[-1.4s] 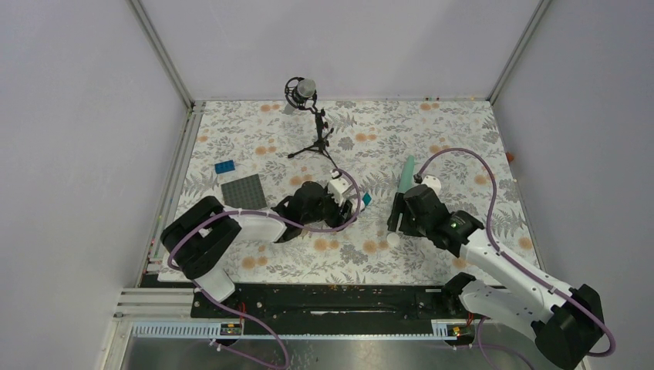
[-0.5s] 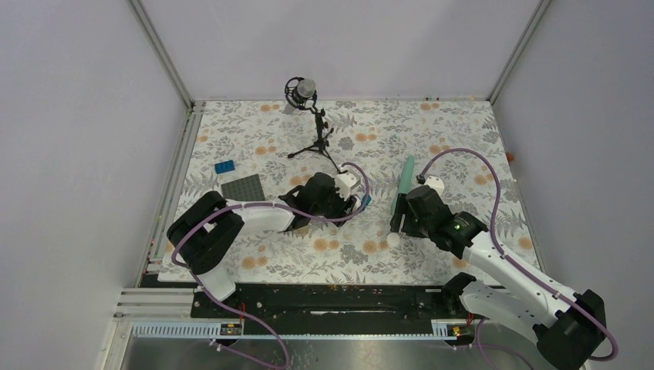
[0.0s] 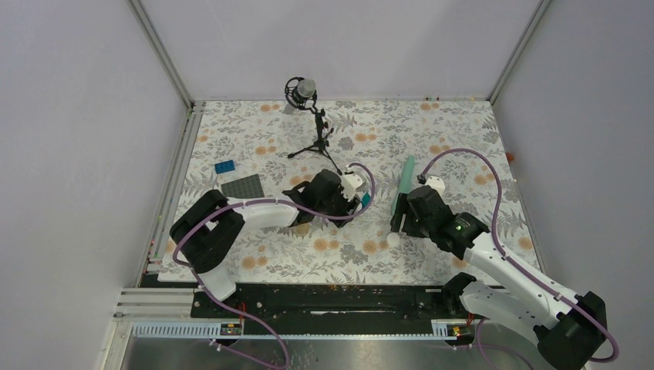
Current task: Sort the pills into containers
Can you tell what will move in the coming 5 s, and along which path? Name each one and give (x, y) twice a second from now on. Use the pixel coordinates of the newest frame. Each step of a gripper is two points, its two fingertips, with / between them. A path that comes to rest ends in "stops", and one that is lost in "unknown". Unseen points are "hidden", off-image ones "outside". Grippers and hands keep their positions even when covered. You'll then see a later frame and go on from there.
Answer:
white pill bottle: (355, 200) hidden hidden hidden hidden hidden (348, 206) (341, 196) (327, 181) stops
robot's left gripper: (343, 207)/(352, 217) (343, 207)/(352, 218) (341, 207)/(351, 217) (341, 207)/(350, 217) (342, 204)/(352, 214) (340, 207)/(350, 217) (335, 209)/(345, 219) (335, 198)/(345, 209) (312, 168)/(324, 182) (328, 174)/(337, 190) (327, 177)/(336, 193)
robot's right gripper: (392, 222)/(413, 225) (392, 222)/(413, 225) (392, 222)/(413, 225) (392, 223)/(413, 226) (392, 224)/(413, 228) (392, 225)/(414, 228) (392, 225)/(414, 228) (391, 224)/(412, 228) (385, 236)/(407, 236) (384, 237)/(401, 236) (387, 238)/(399, 237)

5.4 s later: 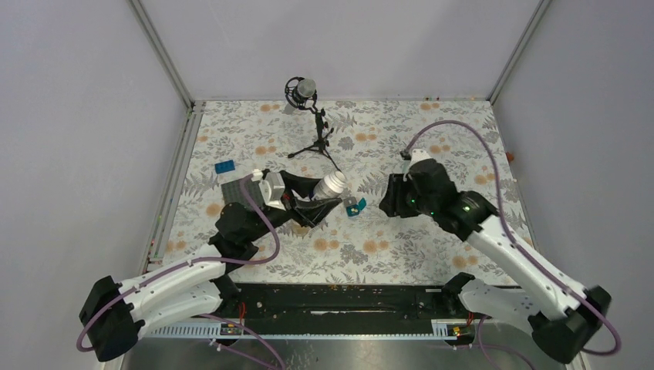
white pill bottle: (329, 186) (340, 199) (347, 208) (350, 209) (352, 213) (351, 214) (350, 212) (349, 209) (348, 207) (349, 211) (349, 213)
robot's left gripper: (332, 181)/(340, 196) (352, 197)/(354, 216) (356, 204)/(356, 222) (359, 205)/(358, 223) (360, 208)/(359, 226) (359, 213)/(358, 230) (358, 208)/(357, 225) (356, 201)/(358, 218) (358, 201)/(360, 219) (358, 206)/(358, 223) (357, 208)/(356, 227)
robot's right gripper: (381, 206)/(393, 204) (374, 205)/(381, 198) (365, 208)/(370, 200) (364, 208)/(369, 200) (365, 212)/(368, 202) (364, 216)/(368, 206) (358, 205)/(364, 202) (358, 197)/(368, 197) (360, 197)/(378, 190) (354, 198)/(371, 191) (352, 185)/(372, 183)

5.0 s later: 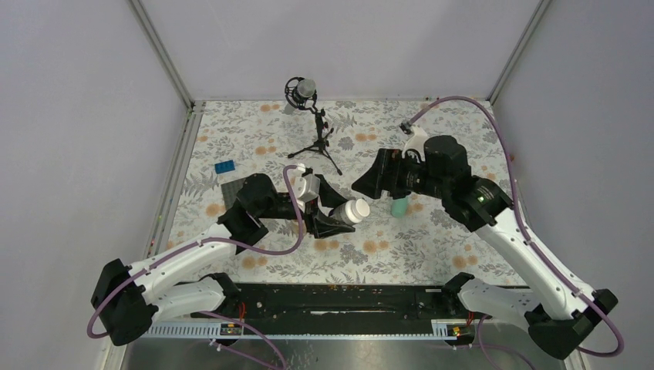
white pill bottle: (349, 213) (351, 213) (351, 212) (351, 209) (353, 213) (352, 212) (351, 201) (350, 202) (348, 202) stops
white bottle cap: (359, 211) (360, 211) (360, 210) (361, 206) (364, 210) (361, 210) (359, 198) (359, 199) (357, 199) (354, 197) (352, 195)
robot's left gripper: (356, 208)/(356, 227) (357, 210)/(357, 227) (354, 209)/(354, 227) (356, 204)/(357, 221) (361, 211)/(359, 228) (360, 211)/(359, 227) (354, 197)/(357, 213) (354, 198)/(357, 214) (357, 208)/(356, 226) (355, 206)/(356, 222) (350, 193)/(355, 209)
robot's right gripper: (353, 185)/(373, 183) (356, 207)/(369, 192) (356, 189)/(378, 182) (368, 192)/(388, 176) (362, 216)/(368, 194) (359, 208)/(362, 198) (351, 178)/(354, 178) (354, 195)/(367, 180) (358, 210)/(364, 196) (355, 205)/(359, 198) (350, 183)/(357, 182)

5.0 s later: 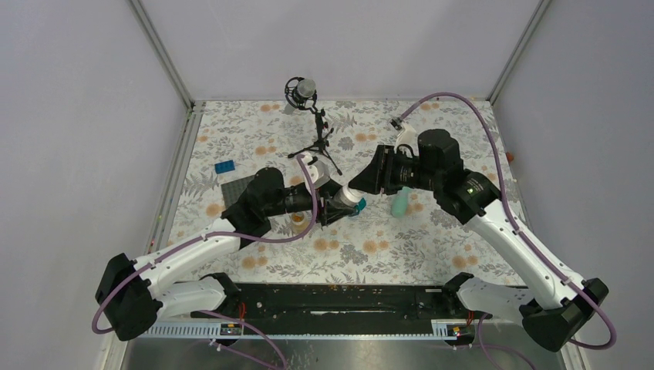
white pill bottle: (345, 198) (344, 197) (344, 197) (364, 203) (402, 213) (434, 221) stops
white bottle cap: (352, 195) (350, 192) hidden hidden hidden hidden hidden (437, 216) stops
robot's left gripper: (351, 193)/(356, 208) (351, 191)/(356, 207) (352, 192)/(357, 207) (335, 171)/(354, 195) (326, 182)/(349, 189) (330, 204)/(349, 203) (331, 207)/(345, 203) (336, 208)/(346, 204) (340, 204)/(348, 200) stops
robot's right gripper: (350, 182)/(358, 182) (347, 192)/(363, 186) (340, 194)/(351, 191) (369, 186)/(384, 186) (428, 208)/(444, 213) (429, 212)/(445, 220) (426, 201)/(449, 211) (394, 196)/(402, 199) (375, 204)/(381, 205) (368, 202)/(373, 204) (361, 205)/(366, 206)

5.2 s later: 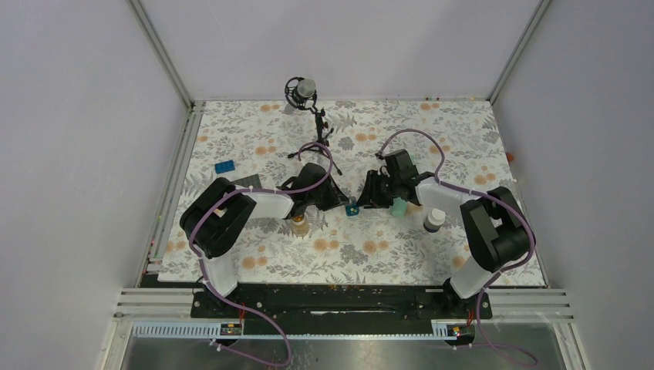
robot's left gripper: (343, 202)/(347, 199) (343, 202)/(347, 200) (341, 203)/(348, 199) (345, 197)/(349, 195) (341, 207)/(344, 207) (343, 208)/(344, 207) (343, 207)/(345, 207) (332, 186)/(336, 185) (304, 183)/(322, 179) (300, 189)/(320, 185) (301, 192)/(321, 188)
robot's right gripper: (357, 204)/(364, 206) (353, 208)/(361, 209) (353, 208)/(358, 209) (353, 208)/(357, 209) (353, 208)/(357, 209) (353, 208)/(356, 208) (353, 207)/(357, 208) (347, 198)/(365, 201) (342, 200)/(361, 198) (344, 201)/(361, 199) (348, 200)/(359, 200)

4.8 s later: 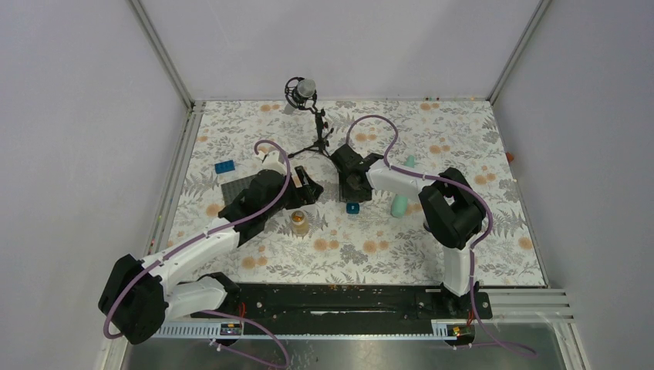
small teal pill box: (353, 206) (352, 205) (350, 192) (350, 194) (350, 192) (350, 190) (348, 187) stops
robot's left gripper: (301, 192)/(321, 187) (308, 198)/(328, 194) (335, 200)/(348, 196) (344, 198)/(348, 196) (346, 200)/(349, 198) (348, 194)/(351, 192) (344, 194)/(348, 193) (341, 195)/(345, 194) stops
robot's right gripper: (347, 200)/(360, 200) (347, 197)/(359, 198) (344, 183)/(356, 185) (342, 185)/(354, 187) (343, 186)/(353, 188) (355, 179)/(367, 184) (353, 179)/(373, 183) (341, 177)/(365, 177) (363, 183)/(375, 183) (351, 188)/(372, 190) (346, 175)/(364, 178)

